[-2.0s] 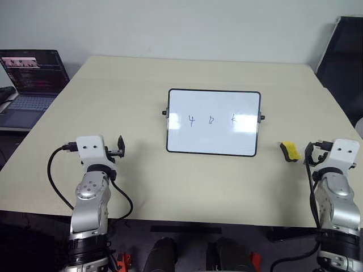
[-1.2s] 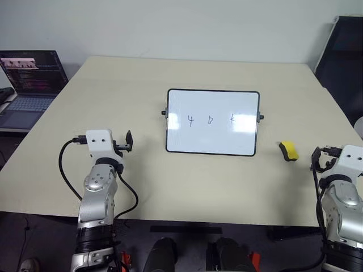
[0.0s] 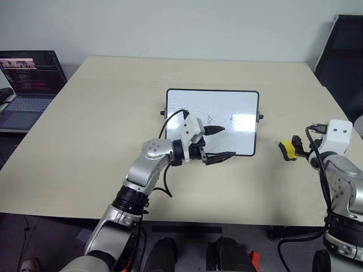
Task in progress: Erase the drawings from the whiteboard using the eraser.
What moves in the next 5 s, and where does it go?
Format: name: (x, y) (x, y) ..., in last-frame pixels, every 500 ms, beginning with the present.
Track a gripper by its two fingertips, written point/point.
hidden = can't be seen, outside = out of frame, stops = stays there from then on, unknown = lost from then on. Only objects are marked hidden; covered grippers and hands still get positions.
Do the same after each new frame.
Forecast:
yellow and black eraser: (289, 151) (289, 151) (289, 151) (289, 151) (289, 151) (285, 136) (277, 118) (269, 106) (254, 105) (246, 107) (243, 115)
left gripper: (225, 129)/(236, 153) (235, 136)/(245, 162) (231, 137)/(242, 162) (230, 135)/(241, 160) (229, 134)/(240, 159) (213, 131)/(227, 153) (195, 129)/(211, 146) (184, 126)/(202, 142) (199, 117)/(216, 135) (200, 117)/(217, 135) (198, 113)/(216, 131)
right gripper: (294, 137)/(320, 134) (280, 144)/(307, 139) (274, 150)/(303, 145) (276, 147)/(304, 143) (280, 147)/(299, 145) (278, 134)/(290, 132) (271, 118)/(283, 115) (263, 107)/(275, 104) (248, 106)/(260, 103) (239, 108)/(252, 105) (237, 116)/(249, 112)

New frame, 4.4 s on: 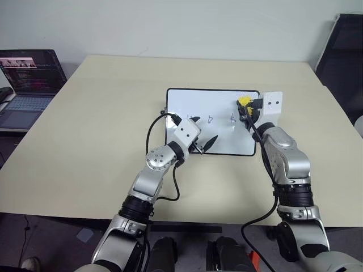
yellow and black eraser: (247, 105) (244, 113) (241, 121) (241, 114) (234, 115) (234, 128) (247, 139) (249, 125) (247, 126) (244, 127) (223, 117)
left gripper: (200, 117)/(218, 135) (198, 114)/(216, 132) (196, 111)/(215, 128) (195, 109)/(214, 126) (192, 109)/(211, 125) (190, 109)/(209, 126) (191, 109)/(210, 126) (182, 128)/(202, 143) (180, 130)/(200, 145) (178, 132)/(199, 146) (177, 129)/(197, 144)
right gripper: (240, 107)/(252, 103) (238, 114)/(250, 111) (235, 122)/(247, 118) (235, 115)/(246, 111) (228, 117)/(240, 112) (228, 130)/(239, 125) (240, 141)/(252, 136) (242, 127)/(254, 121) (241, 128)/(253, 121) (238, 129)/(250, 122) (216, 120)/(227, 112)

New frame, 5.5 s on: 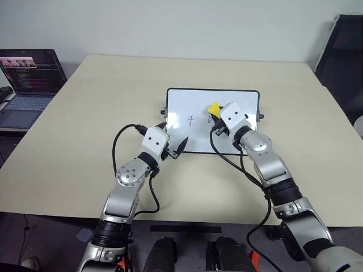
yellow and black eraser: (218, 112) (216, 114) (219, 135) (232, 129) (242, 135) (235, 124) (204, 114) (201, 108) (194, 107) (192, 112) (192, 112)
left gripper: (167, 122)/(188, 137) (167, 119)/(189, 133) (163, 119)/(185, 133) (165, 121)/(186, 135) (170, 126)/(190, 140) (169, 128)/(189, 142) (164, 130)/(185, 143) (162, 128)/(183, 141) (158, 126)/(179, 139) stops
right gripper: (212, 115)/(222, 107) (212, 117)/(221, 109) (215, 139)/(223, 130) (226, 131)/(236, 124) (235, 137)/(246, 130) (229, 126)/(239, 119) (199, 118)/(208, 109) (195, 111)/(205, 102) (189, 112)/(198, 103) (188, 116)/(196, 107) (188, 117)/(196, 108)

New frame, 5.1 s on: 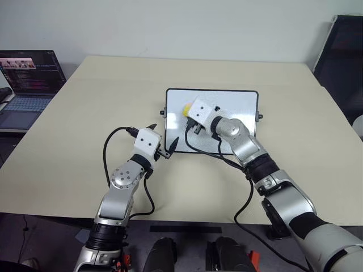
yellow and black eraser: (192, 112) (189, 136) (205, 107) (193, 122) (192, 130) (198, 118) (206, 113) (225, 118) (250, 126) (278, 125) (287, 143)
left gripper: (157, 124)/(179, 137) (155, 125)/(177, 137) (158, 124)/(179, 136) (157, 124)/(178, 136) (154, 124)/(176, 136) (155, 123)/(177, 135) (156, 123)/(178, 135) (156, 124)/(178, 137) (169, 125)/(190, 140) (200, 124)/(217, 143) (219, 140)/(231, 164)
right gripper: (188, 117)/(196, 108) (186, 141)/(192, 131) (200, 111)/(209, 102) (189, 128)/(197, 118) (189, 135)/(196, 125) (194, 123)/(201, 114) (201, 117)/(210, 108) (218, 121)/(229, 114) (243, 128)/(255, 122) (272, 128)/(284, 122) (281, 144)/(293, 141)

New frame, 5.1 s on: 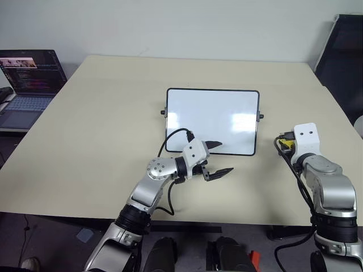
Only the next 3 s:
yellow and black eraser: (289, 146) (292, 148) (291, 150) (290, 151) (290, 152) (290, 154) (290, 156)
left gripper: (222, 143)/(234, 168) (222, 142)/(234, 167) (221, 141)/(233, 166) (221, 140)/(233, 165) (221, 140)/(233, 165) (195, 125)/(211, 146) (156, 103)/(179, 117)
right gripper: (282, 148)/(295, 144) (286, 150)/(298, 147) (285, 151)/(297, 148) (283, 152)/(297, 149) (280, 153)/(302, 148) (285, 145)/(314, 140) (295, 131)/(324, 127)

